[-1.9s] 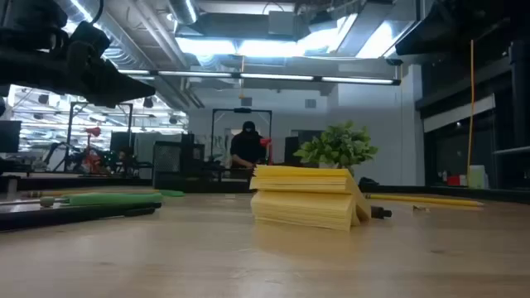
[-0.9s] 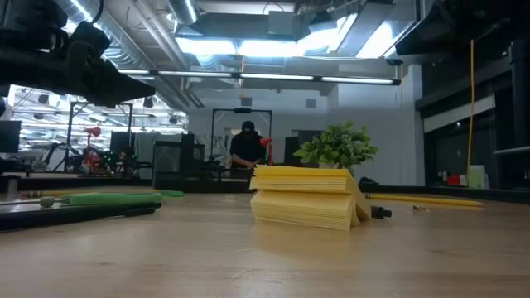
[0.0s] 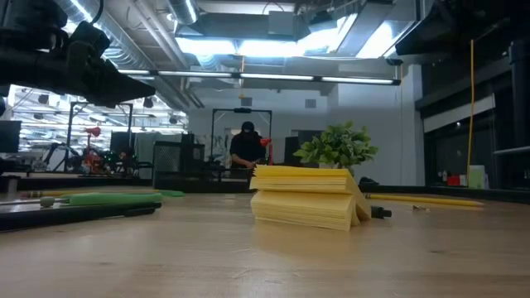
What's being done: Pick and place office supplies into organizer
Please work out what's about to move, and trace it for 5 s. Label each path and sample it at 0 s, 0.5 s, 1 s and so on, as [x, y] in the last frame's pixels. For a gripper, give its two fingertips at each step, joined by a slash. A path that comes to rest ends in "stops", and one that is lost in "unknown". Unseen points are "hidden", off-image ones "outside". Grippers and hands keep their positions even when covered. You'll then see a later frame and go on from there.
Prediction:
robot's right gripper: [398, 48]/[398, 51] [398, 48]/[398, 51] [398, 48]/[398, 51] [398, 48]/[398, 51] [398, 48]/[398, 51] [397, 48]/[398, 51] [398, 48]/[398, 51] [397, 51]/[398, 53] [397, 58]/[395, 61] [402, 53]/[399, 56] [414, 68]/[410, 70]

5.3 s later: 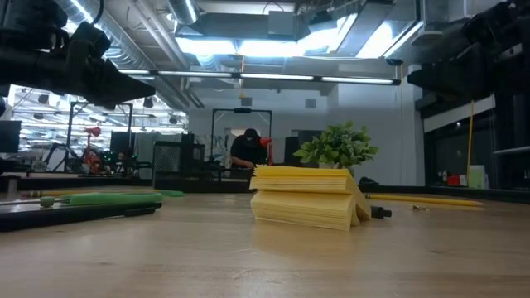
robot's left gripper: [155, 93]/[155, 93] [154, 90]/[154, 90] [146, 93]/[146, 93] [124, 91]/[124, 91] [116, 115]/[115, 114] [120, 129]/[122, 127] [111, 151]/[113, 152] [100, 167]/[105, 170] [99, 180]/[103, 186] [98, 195]/[102, 200] [97, 196]/[101, 202]
robot's right gripper: [412, 76]/[409, 79] [408, 67]/[405, 69] [408, 65]/[405, 68] [408, 66]/[405, 69] [408, 74]/[406, 77] stops

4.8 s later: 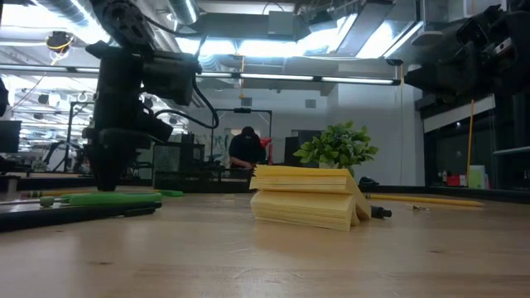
yellow pencil: [93, 193] [93, 193] [93, 193] [93, 193] [94, 192] [103, 186] [107, 176] [127, 135] [127, 103] [137, 104] [165, 101]
robot's left gripper: [96, 196]/[101, 201] [97, 198]/[99, 202] [99, 199]/[101, 201] [101, 199]/[103, 201] [101, 200]/[102, 201] [112, 186]/[112, 187] [107, 181]/[108, 181] [148, 136]/[148, 136] [138, 102]/[138, 103] [142, 105]/[142, 106] [164, 100]/[164, 101]

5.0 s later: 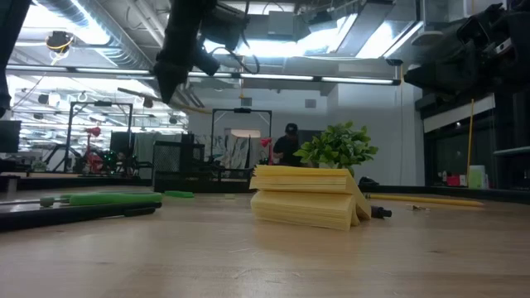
yellow pencil: [165, 101] [178, 89] [175, 97] [162, 106] [154, 111] [156, 114] [161, 112] [172, 101] [189, 89] [192, 94] [192, 103]
robot's left gripper: [164, 100]/[164, 101] [173, 84]/[172, 85] [168, 90]/[166, 91] [158, 99]/[156, 100] [152, 105]/[149, 105] [154, 115]/[152, 115] [157, 105]/[155, 106] [165, 104]/[163, 104] [205, 71]/[205, 71] [198, 90]/[199, 90] [191, 105]/[191, 105]
robot's right gripper: [408, 75]/[406, 78] [408, 78]/[405, 80] [408, 84]/[406, 86] stops

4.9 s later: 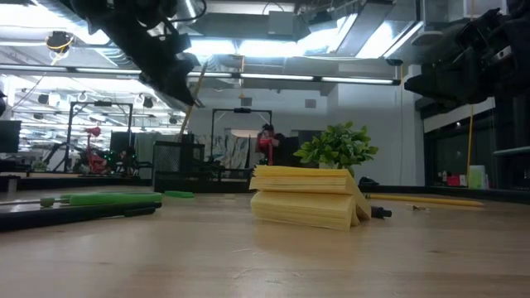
yellow pencil: [193, 99] [190, 119] [190, 134] [191, 147] [191, 152] stops
robot's left gripper: [191, 104]/[192, 104] [190, 122]/[191, 123] [186, 143]/[187, 143] [188, 142]/[191, 143] [198, 86]/[201, 85] [195, 67]/[196, 64] [188, 78]/[189, 75] [188, 78]/[189, 76] stops
robot's right gripper: [408, 83]/[406, 86] [409, 85]/[406, 87] [409, 85]/[406, 87] [409, 85]/[406, 87] [408, 83]/[406, 86] [409, 87]/[407, 90] [414, 93]/[413, 96] [420, 137]/[420, 140] [419, 173]/[423, 172] [420, 192]/[425, 191] [419, 203]/[424, 202]

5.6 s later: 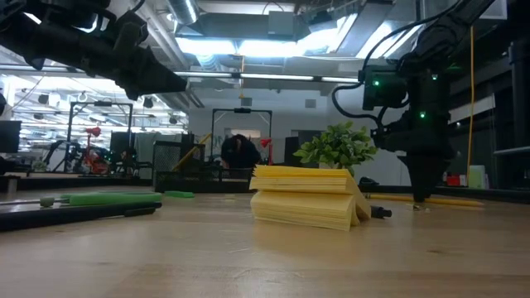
yellow pencil: [422, 199] [422, 199] [422, 199] [422, 199] [412, 192] [402, 185] [376, 163] [325, 117] [315, 144] [306, 171] [296, 199]
robot's left gripper: [186, 88]/[187, 85] [186, 88]/[187, 85] [186, 88]/[187, 85] [186, 88]/[187, 85] [186, 88]/[187, 85] [186, 88]/[187, 85] [188, 82]/[188, 79] [196, 56]/[196, 52] [205, 54]/[204, 48] stops
robot's right gripper: [422, 204]/[426, 204] [423, 205]/[427, 204] [423, 205]/[427, 204] [425, 205]/[427, 205] [423, 205]/[424, 205] [411, 197]/[412, 197] [371, 164]/[372, 165] [317, 109]/[317, 110] [311, 98]/[311, 100] [306, 136]/[307, 141] [288, 173]/[291, 175]

